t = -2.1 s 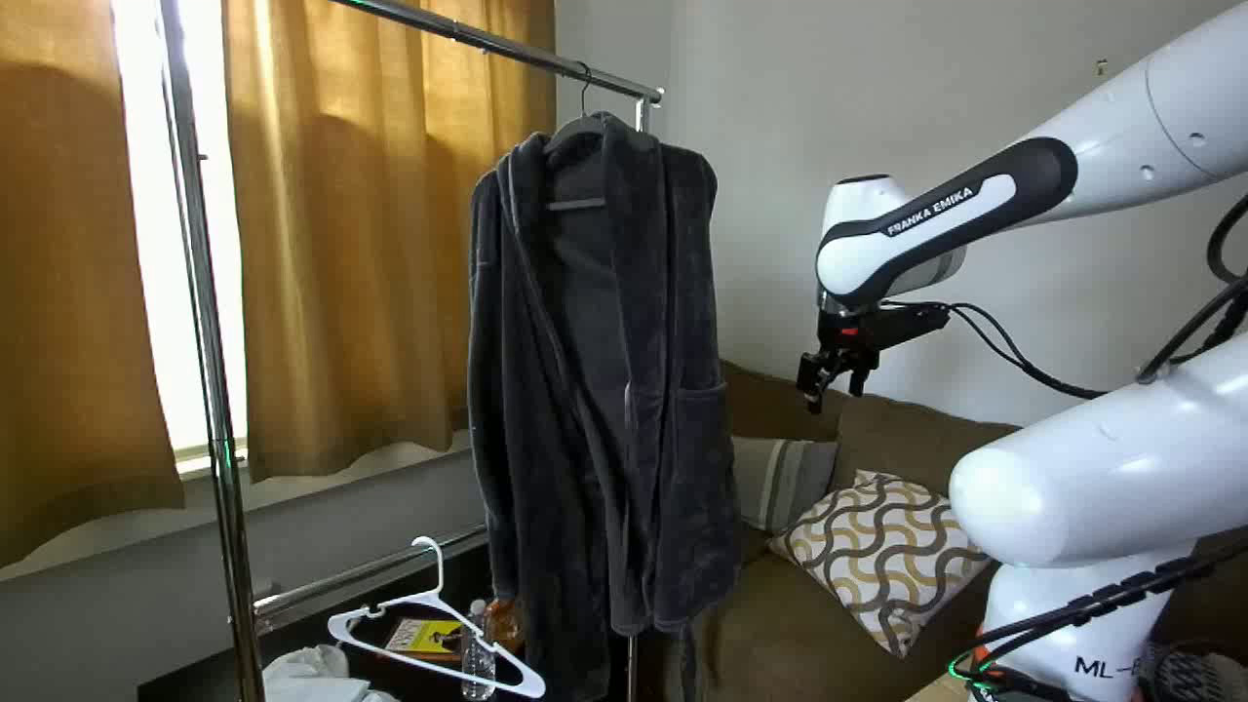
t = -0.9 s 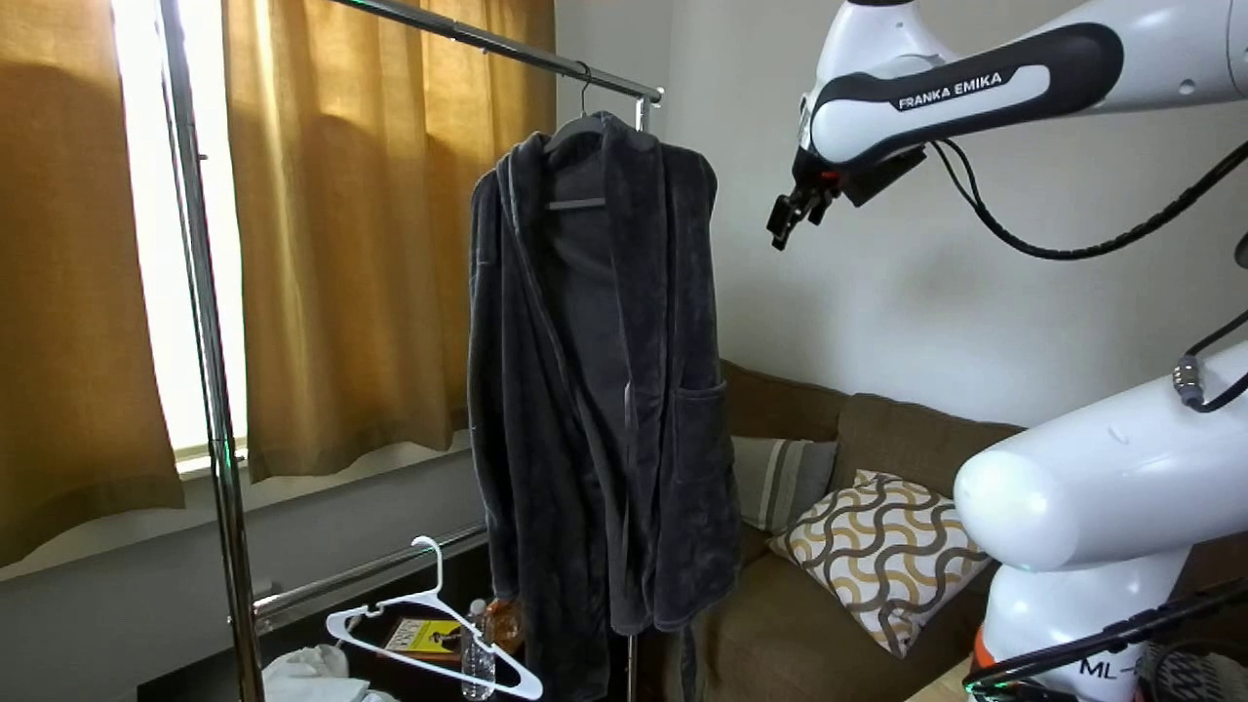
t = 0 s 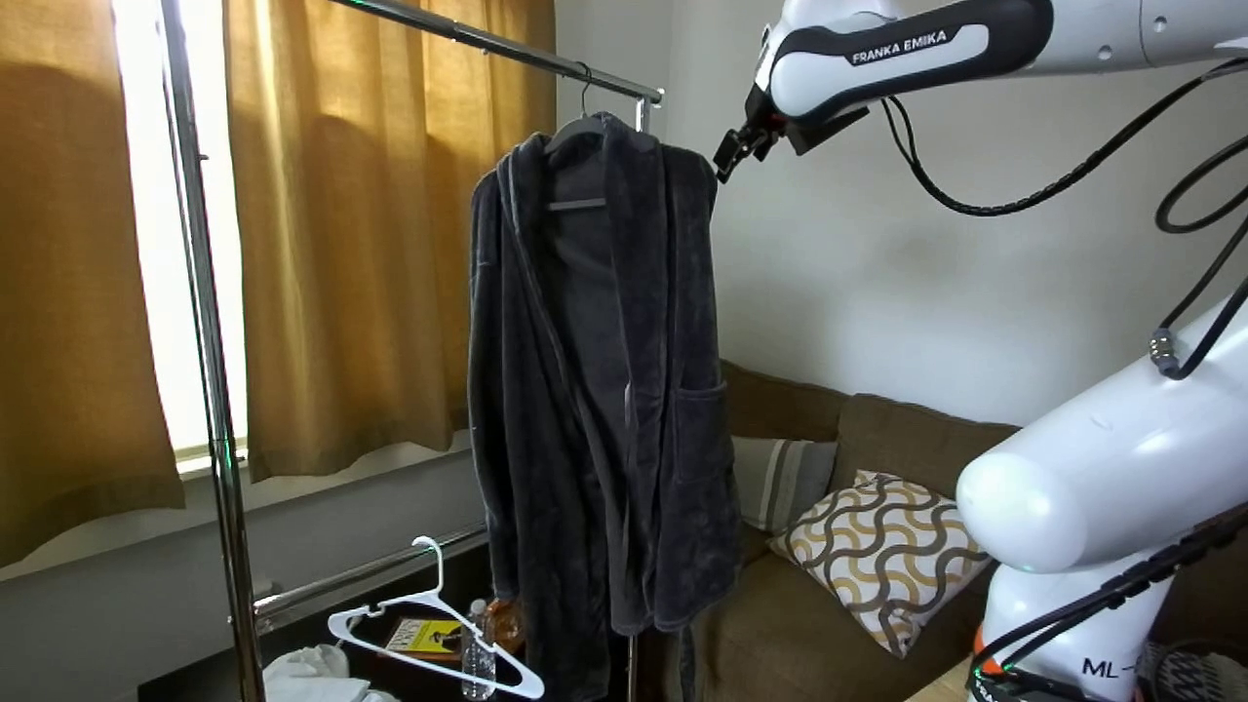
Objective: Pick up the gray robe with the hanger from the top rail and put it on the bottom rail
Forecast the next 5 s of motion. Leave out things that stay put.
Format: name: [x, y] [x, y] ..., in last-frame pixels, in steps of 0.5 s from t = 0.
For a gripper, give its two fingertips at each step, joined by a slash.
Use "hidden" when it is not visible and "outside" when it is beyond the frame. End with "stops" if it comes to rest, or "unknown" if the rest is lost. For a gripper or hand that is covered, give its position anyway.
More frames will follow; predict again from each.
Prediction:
gray robe with hanger: [601, 396] [601, 396] [601, 396] [601, 396] [600, 396] [597, 397] [606, 394] [603, 381] [604, 361] [631, 351] [676, 347]
gripper: [757, 158]/[723, 180] [740, 125]/[704, 133] [693, 136]/[661, 132] [665, 149]/[643, 153] [635, 170]/[619, 168] [620, 160]/[617, 159] [615, 148]/[613, 147] [611, 127]/[610, 126] [622, 95]/[621, 94] [656, 70]/[654, 69] [695, 38]/[693, 37]

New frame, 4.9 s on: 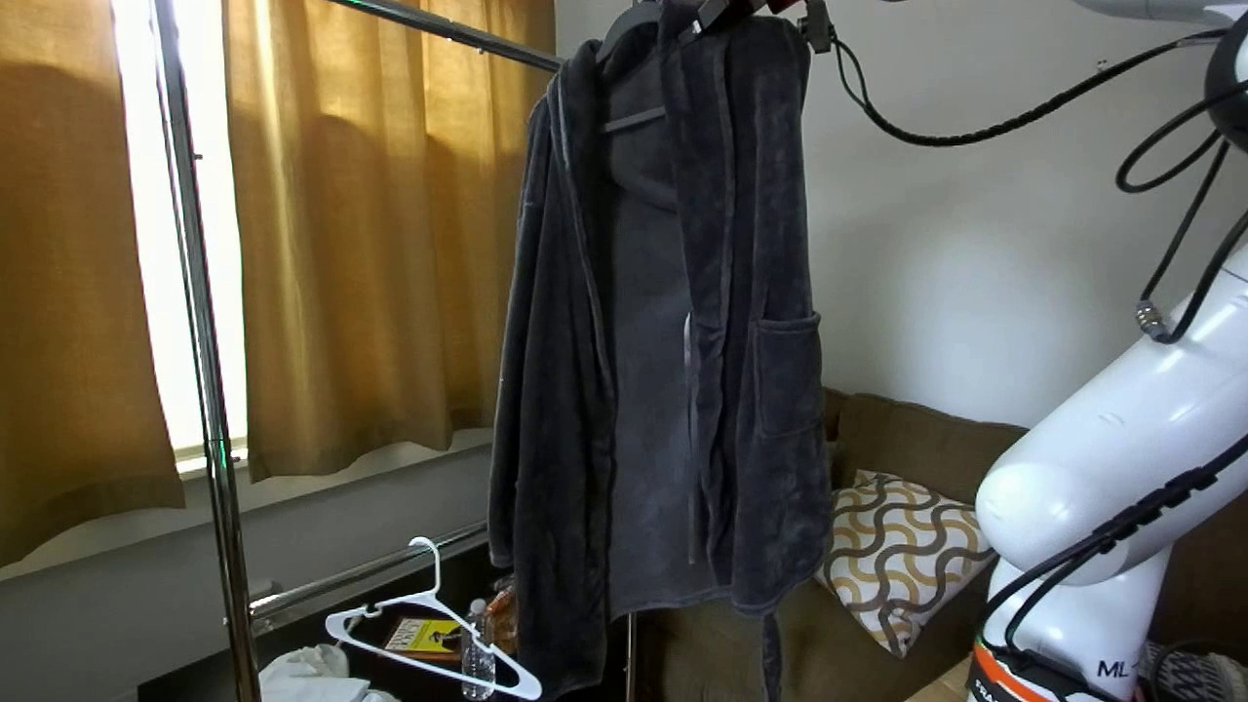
gray robe with hanger: [665, 343] [707, 356] [746, 396] [779, 445] [779, 482] [764, 511] [751, 544] [729, 574] [693, 594] [676, 609] [668, 609]
gripper: [683, 46]/[681, 45] [728, 36]/[726, 35] [761, 78]/[758, 77] [767, 171]/[765, 171] [763, 242]/[761, 242] [762, 257]/[760, 258] [748, 371]/[745, 372] [720, 446]/[717, 446] [693, 487]/[690, 487] [677, 516]/[673, 516] [672, 514]/[669, 514]

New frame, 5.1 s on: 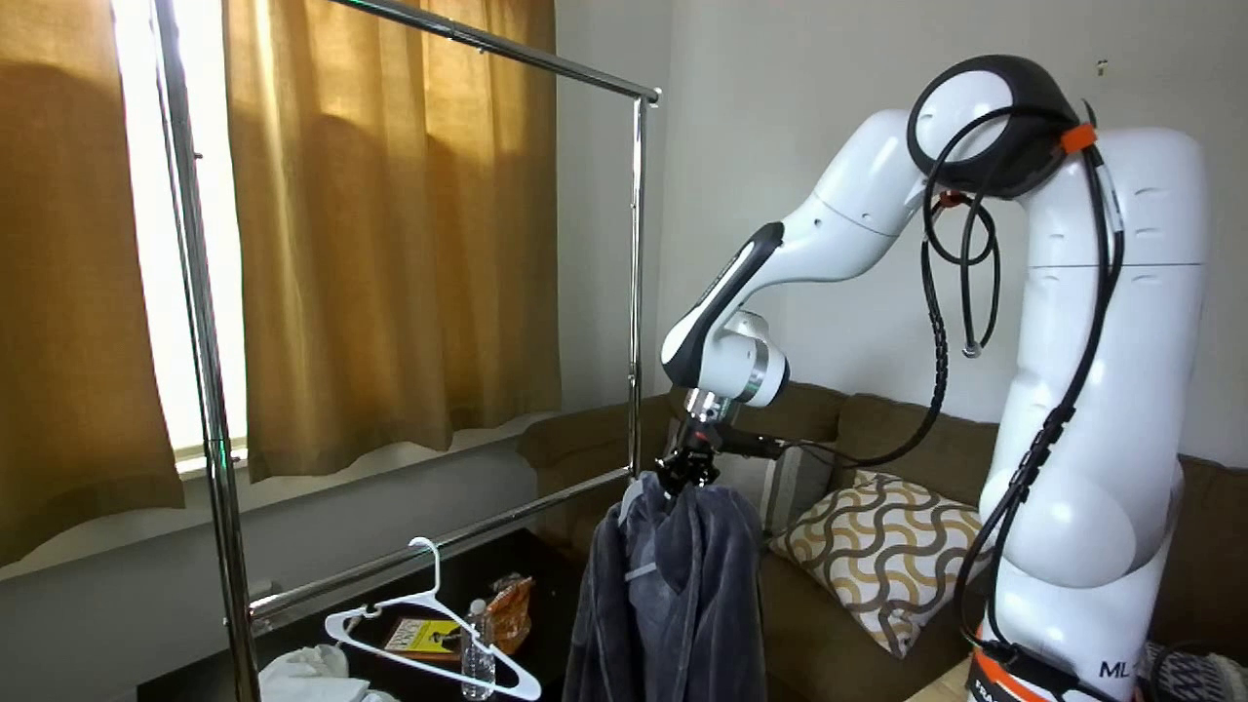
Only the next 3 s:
gray robe with hanger: [667, 608] [660, 614] [647, 614] [637, 619] [627, 625] stops
gripper: [672, 515]/[669, 515] [664, 529]/[661, 529] [648, 528]/[645, 528] [637, 539]/[634, 539] [644, 551]/[633, 553] [655, 530]/[627, 534] [708, 491]/[677, 502]

